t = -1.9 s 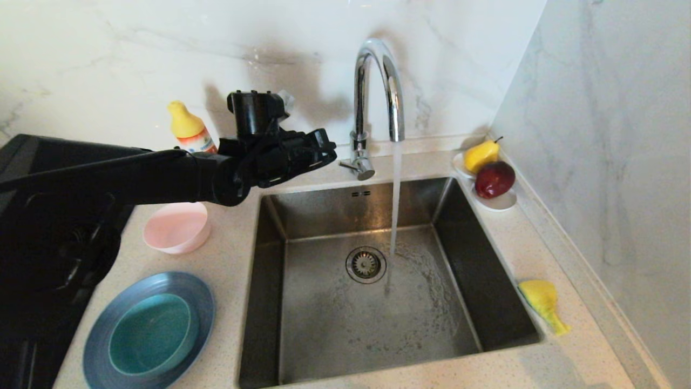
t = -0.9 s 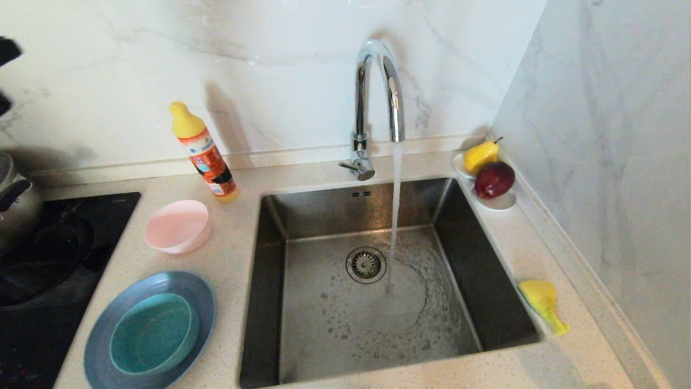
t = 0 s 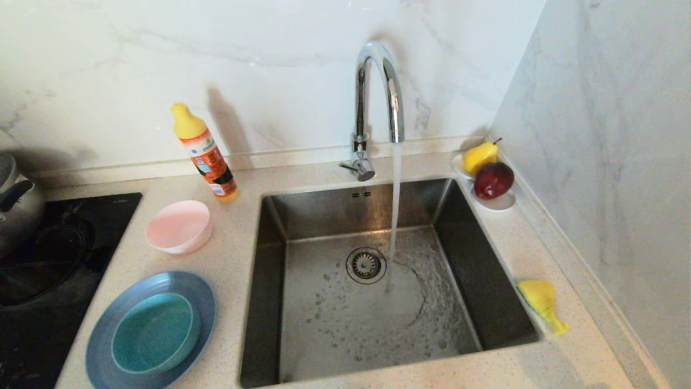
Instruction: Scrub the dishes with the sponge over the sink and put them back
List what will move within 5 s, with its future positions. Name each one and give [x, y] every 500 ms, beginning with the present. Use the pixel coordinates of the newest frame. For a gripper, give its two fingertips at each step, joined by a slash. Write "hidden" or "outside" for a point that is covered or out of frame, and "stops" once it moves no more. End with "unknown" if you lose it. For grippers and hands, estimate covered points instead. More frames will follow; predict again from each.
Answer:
robot's right gripper: outside outside outside outside outside [685, 346]/[686, 345] [622, 348]/[623, 348] [601, 364]/[609, 361] [574, 369]/[609, 356] [549, 350]/[595, 339] [541, 337]/[589, 326]

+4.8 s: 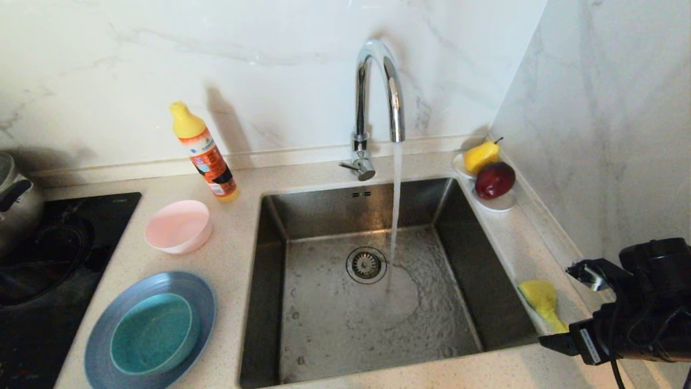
yellow and green sponge: [542, 304] [542, 304] [542, 303] [543, 302] [545, 301] [538, 303] [525, 293] [508, 300] [509, 314] [512, 326] [510, 322]
robot's right gripper: [544, 340]/[591, 330] [538, 336]/[586, 325] [545, 331]/[580, 323] [560, 328]/[561, 328] [560, 323]/[561, 323] [553, 320]/[554, 320] [538, 316]/[539, 315] [515, 322]/[516, 321] [521, 344]/[522, 344] [524, 347]/[525, 346] [520, 339]/[521, 339]

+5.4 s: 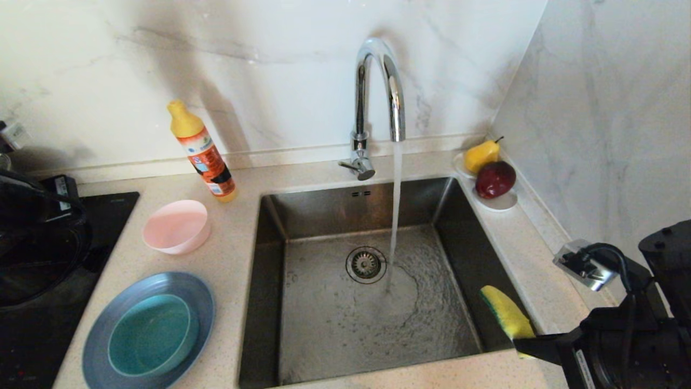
pink bowl: [177, 227] [177, 227] [177, 227] [177, 227] [177, 227] [176, 227] [153, 232] [122, 222] [84, 170] [135, 137] [258, 186]
robot's left gripper: [77, 220]/[78, 220] [92, 253]/[128, 235] [102, 260]/[147, 234] [111, 262]/[157, 233] [112, 267]/[161, 240] [120, 262]/[155, 242] [127, 249]/[128, 248] [97, 241]/[98, 241] [41, 183]/[41, 183] [113, 159]/[113, 159] [234, 194]/[235, 194]

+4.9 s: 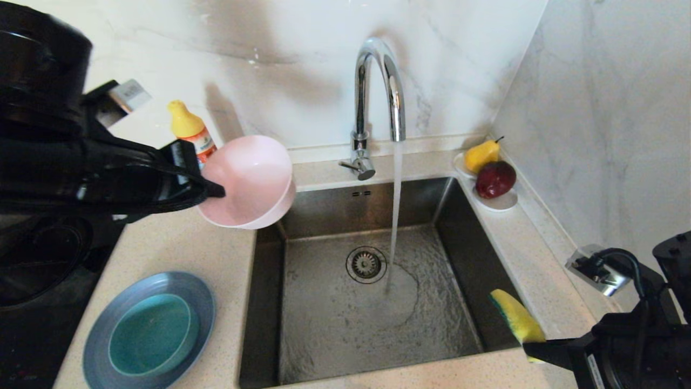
pink bowl: [246, 183] [339, 205] [364, 213] [385, 221] [387, 227] [352, 218] [318, 174] [288, 117] [276, 92] [279, 119] [295, 226]
yellow and green sponge: [519, 323] [525, 317] [528, 317] [531, 317] [533, 314] [531, 319] [533, 329] [528, 326] [524, 327] [524, 323] [521, 301]
robot's left gripper: [219, 192]/[220, 192] [312, 212]/[312, 212] [348, 225]/[349, 225] [361, 225]/[361, 225] [359, 230]/[360, 230] [323, 220]/[324, 220] [286, 174]/[287, 174] [252, 118]/[253, 118] [243, 91]/[243, 91] [245, 107]/[246, 107] [267, 220]/[268, 221]
robot's right gripper: [529, 345]/[530, 345] [536, 340]/[536, 340] [540, 339]/[540, 339] [541, 341]/[541, 340] [542, 337]/[542, 337] [541, 343]/[542, 342] [543, 353]/[544, 353] [538, 350]/[539, 349] [533, 351]/[534, 350] [533, 349]/[534, 349] [528, 324]/[529, 323]

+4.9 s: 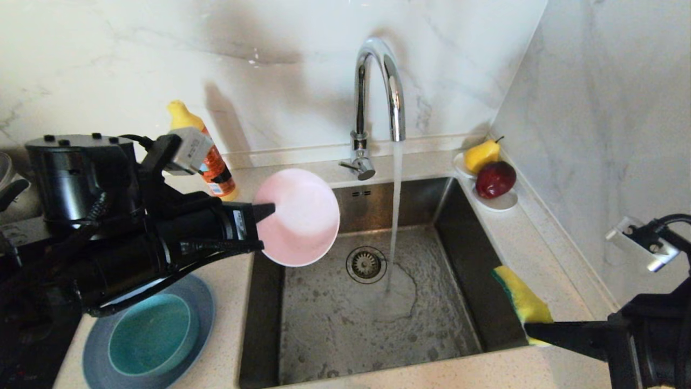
pink bowl: [294, 217] [308, 265] [336, 249] [342, 248] [347, 247] [348, 251] [347, 252] [347, 247] [348, 239] stops
yellow and green sponge: [524, 303] [491, 296] [428, 293] [400, 275] [371, 258] [363, 246] [366, 241] [371, 248] [355, 266] [349, 266] [367, 250]
robot's left gripper: [268, 207]/[269, 207] [281, 256]/[282, 256] [302, 234]/[303, 235] [314, 233]/[315, 233] [313, 229]/[314, 229] [312, 236]/[312, 236] [311, 238]/[312, 238] [311, 232]/[311, 233] [312, 224]/[313, 224] stops
robot's right gripper: [530, 327]/[531, 327] [502, 326]/[503, 326] [428, 314]/[429, 314] [376, 301]/[378, 300] [364, 273]/[365, 272] [359, 251]/[360, 251] [361, 240]/[362, 240] [380, 261]/[381, 261] [357, 284]/[358, 284] [347, 286]/[348, 286] [380, 267]/[381, 267]

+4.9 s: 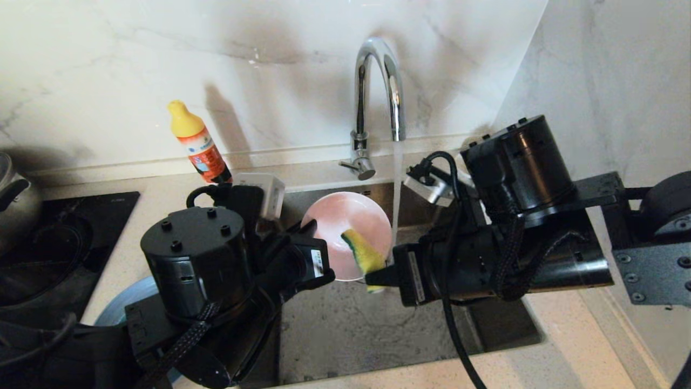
pink bowl: [347, 237] [346, 238] [346, 238] [346, 238] [350, 243] [353, 249] [358, 252] [371, 241] [376, 235] [384, 236] [379, 242]
yellow and green sponge: [365, 258] [373, 228] [364, 239] [354, 266] [383, 253] [423, 230] [464, 213] [515, 229] [531, 231] [534, 237] [535, 245]
robot's left gripper: [309, 223]/[310, 223] [308, 223]/[309, 223] [308, 223]/[309, 223] [309, 223]/[310, 223] [309, 223]/[310, 223] [310, 224]/[311, 224] [324, 243]/[325, 243] [338, 243]/[338, 243] [350, 236]/[350, 236] [358, 240]/[359, 240] [354, 246]/[355, 246]
robot's right gripper: [373, 276]/[374, 276] [378, 233]/[379, 233] [344, 246]/[345, 246] [355, 294]/[356, 294] [389, 257]/[390, 257] [419, 228]/[419, 228] [463, 226]/[464, 226] [518, 241]/[519, 241] [535, 239]/[535, 240] [537, 248]/[538, 248] [537, 255]/[537, 256]

